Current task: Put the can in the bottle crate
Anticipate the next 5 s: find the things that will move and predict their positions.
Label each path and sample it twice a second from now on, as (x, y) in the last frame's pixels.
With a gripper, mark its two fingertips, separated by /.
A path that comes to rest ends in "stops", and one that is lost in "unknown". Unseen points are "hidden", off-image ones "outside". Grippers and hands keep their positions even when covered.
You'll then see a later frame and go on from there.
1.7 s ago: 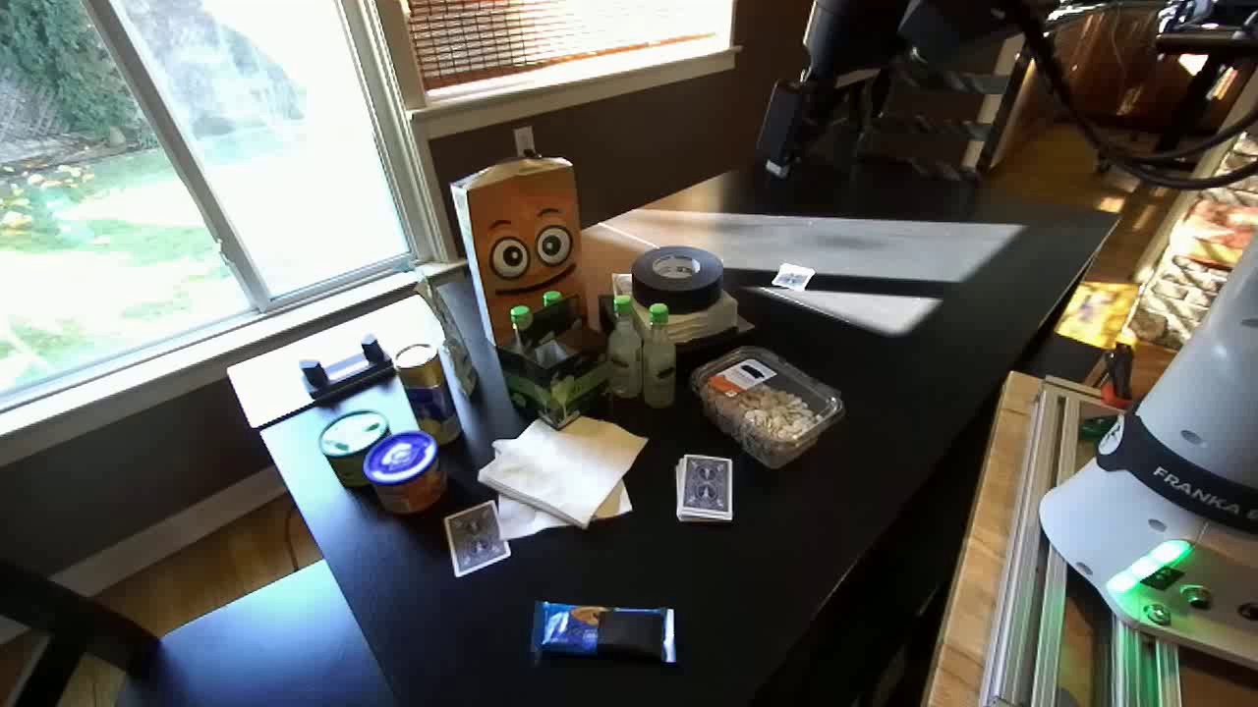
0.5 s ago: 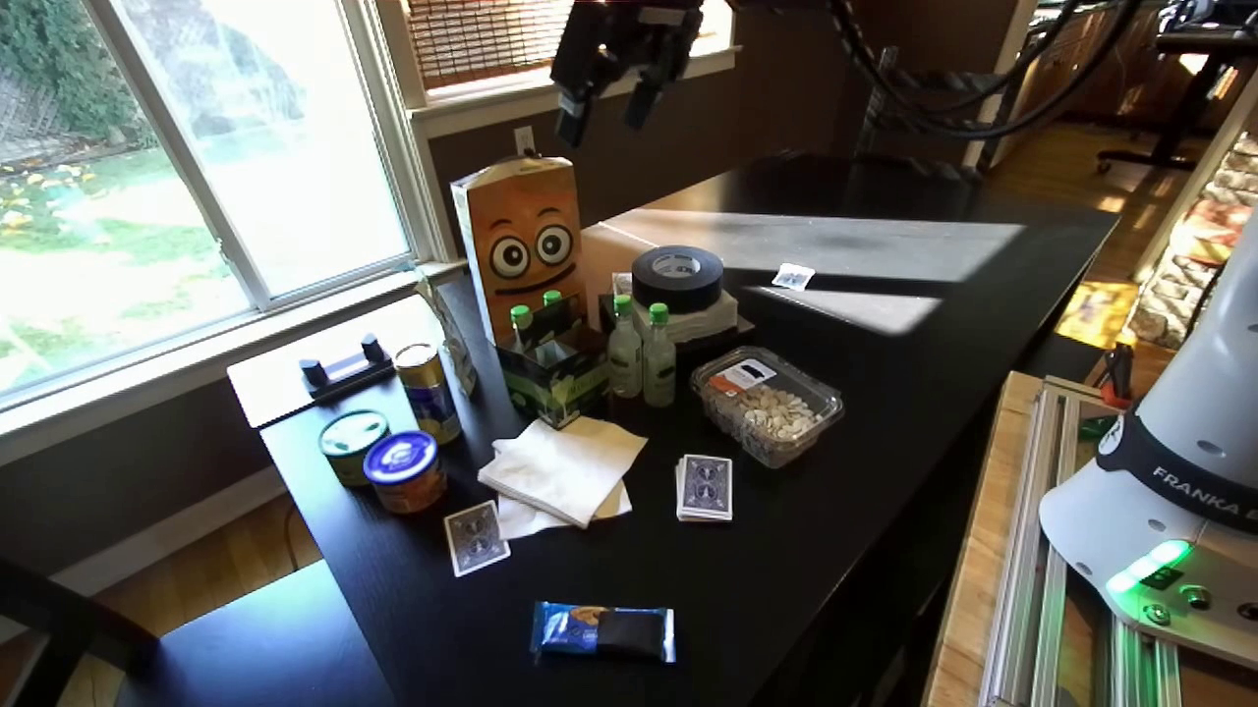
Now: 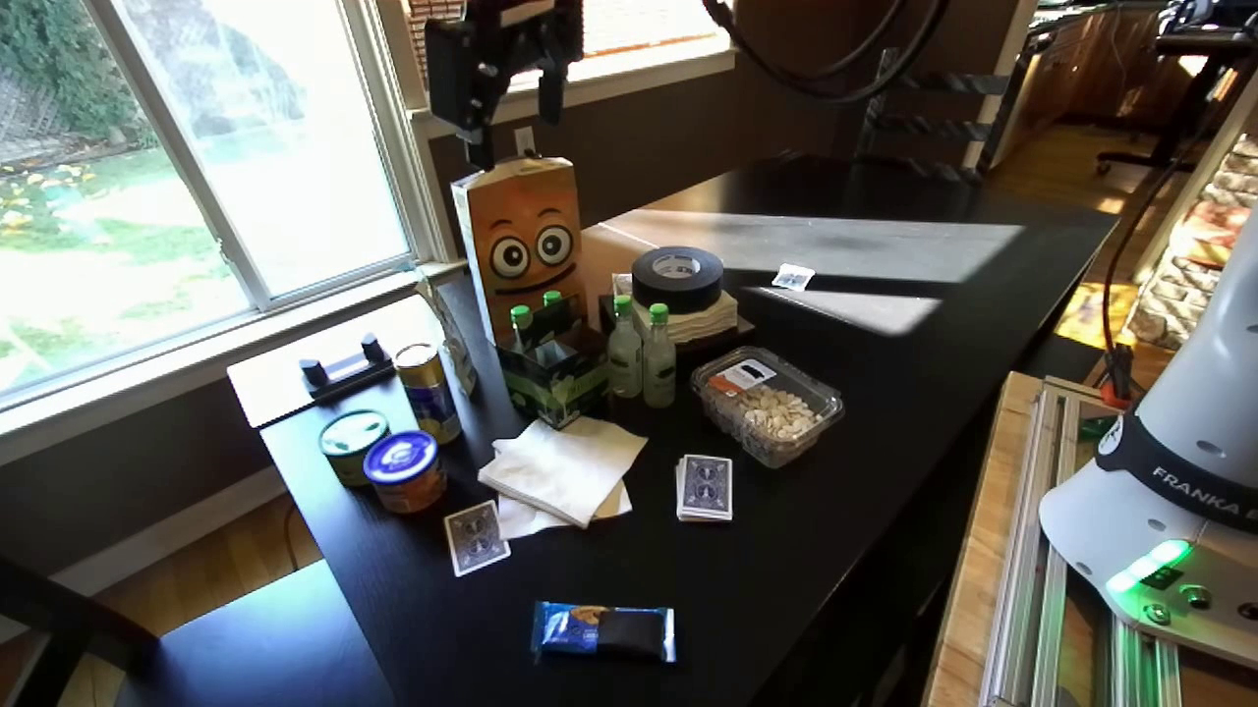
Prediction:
gripper: (547, 120)/(484, 161) (523, 132)/(463, 180) (469, 195)/(386, 255) (403, 335)/(312, 384) (460, 333)/(386, 370) (467, 342)/(392, 370) (443, 366)/(369, 377) (447, 349)/(379, 359) (448, 359)/(381, 371) (452, 368)/(389, 379) (445, 370)/(402, 377)

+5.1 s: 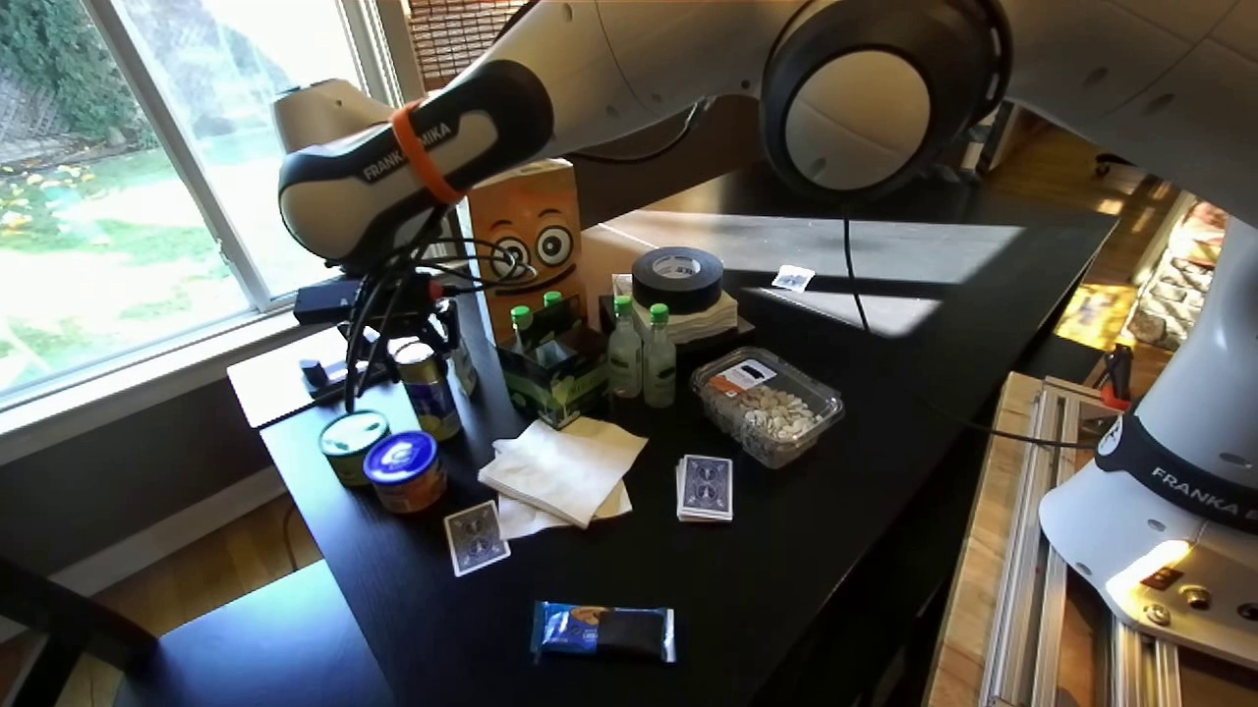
tall gold and blue can: (428, 391) (443, 344) (455, 306) (463, 280) (472, 254) (485, 231) (499, 209) (514, 187) (542, 203) (567, 232) (573, 273)
gripper: (445, 370)/(403, 376) (459, 342)/(418, 349) (469, 266)/(425, 272) (478, 233)/(432, 234) (497, 220)/(449, 221) (474, 191)/(426, 186) (500, 121)/(452, 113) (546, 152)/(503, 153) (555, 164)/(514, 167) (592, 199)/(556, 212) (592, 245)/(557, 262)

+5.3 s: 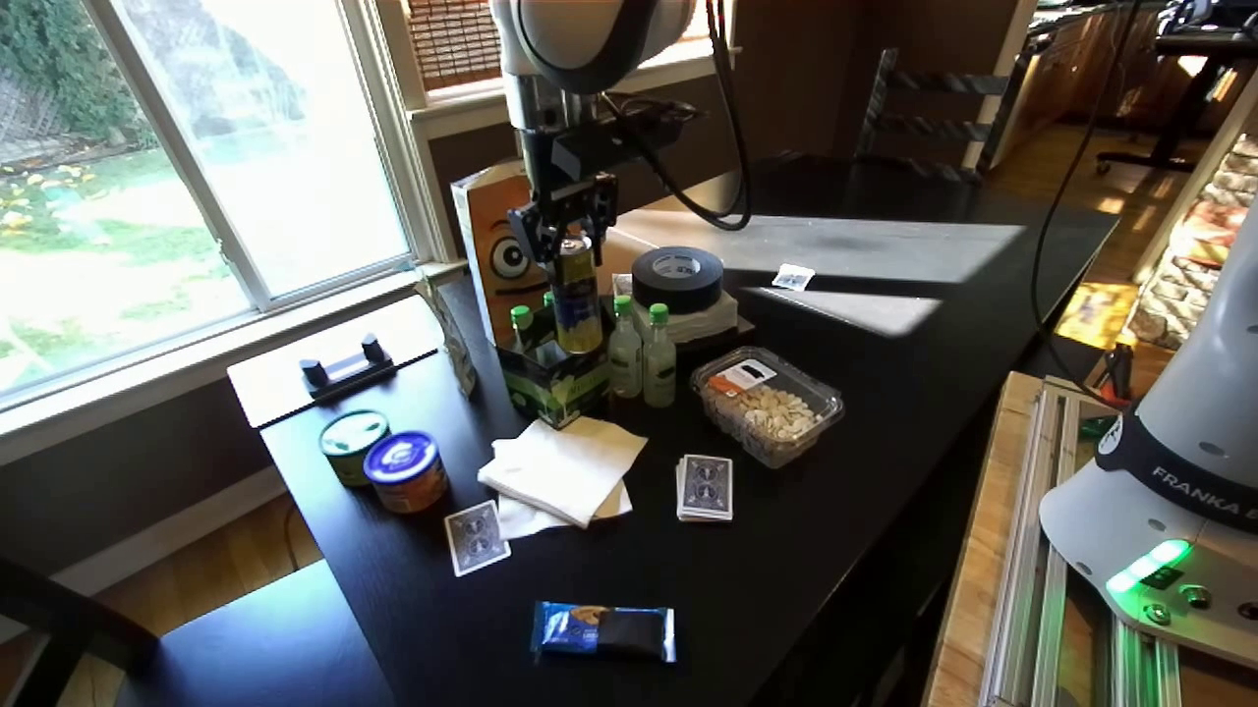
tall gold and blue can: (576, 295) (576, 296) (570, 287) (567, 294) (573, 293) (567, 302) (576, 292) (578, 294) (568, 308) (574, 341) (580, 375)
white paper napkins: (562, 475) (562, 475) (562, 475) (562, 475) (562, 475) (562, 475) (562, 475) (562, 475) (550, 479) (531, 486) (513, 489)
gripper: (593, 263)/(559, 282) (594, 266)/(558, 283) (589, 256)/(553, 272) (582, 267)/(545, 283) (591, 262)/(554, 278) (583, 271)/(547, 290) (591, 262)/(556, 281) (593, 263)/(558, 282) (579, 275)/(543, 295) (590, 313)/(555, 334) (598, 345)/(554, 364)

